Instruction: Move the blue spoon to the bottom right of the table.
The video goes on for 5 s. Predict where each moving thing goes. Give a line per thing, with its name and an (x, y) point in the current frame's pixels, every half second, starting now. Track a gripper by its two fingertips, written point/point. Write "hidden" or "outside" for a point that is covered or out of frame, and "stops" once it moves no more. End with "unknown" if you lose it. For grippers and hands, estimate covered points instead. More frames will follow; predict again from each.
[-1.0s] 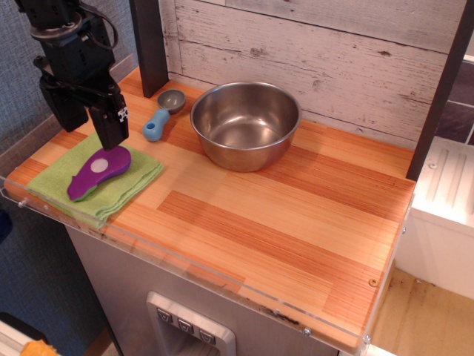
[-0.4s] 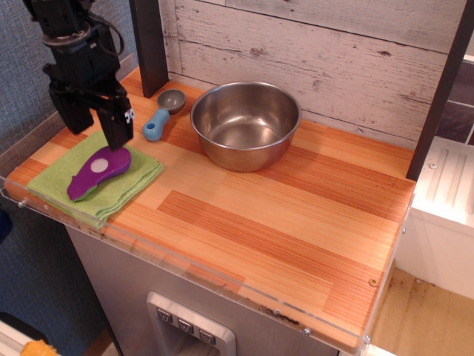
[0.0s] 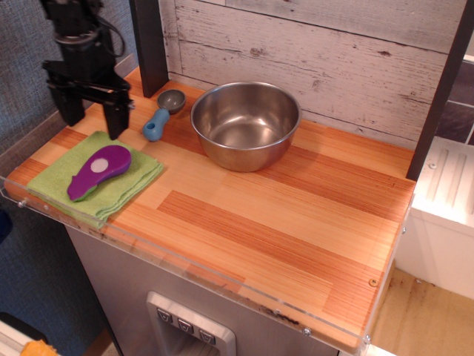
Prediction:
blue-handled spoon: (164, 113) (164, 113) (164, 113) (163, 113) (162, 113) (155, 112) (118, 75) (200, 114) (281, 154) (290, 205) (270, 234)
black robot gripper: (74, 124)/(116, 138) (104, 119)/(147, 132) (111, 107)/(153, 119) (121, 118)/(161, 131) (124, 126)/(162, 139) (129, 132)/(152, 139) (92, 97)/(116, 103) (170, 142)/(197, 153) (248, 186)/(278, 202) (257, 235)/(286, 251) (236, 263)/(264, 275)

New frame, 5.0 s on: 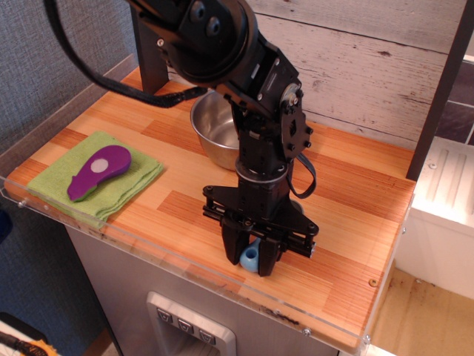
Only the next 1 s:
black robot gripper: (236, 263)/(264, 275) (213, 227)/(256, 248) (169, 173)/(224, 200)

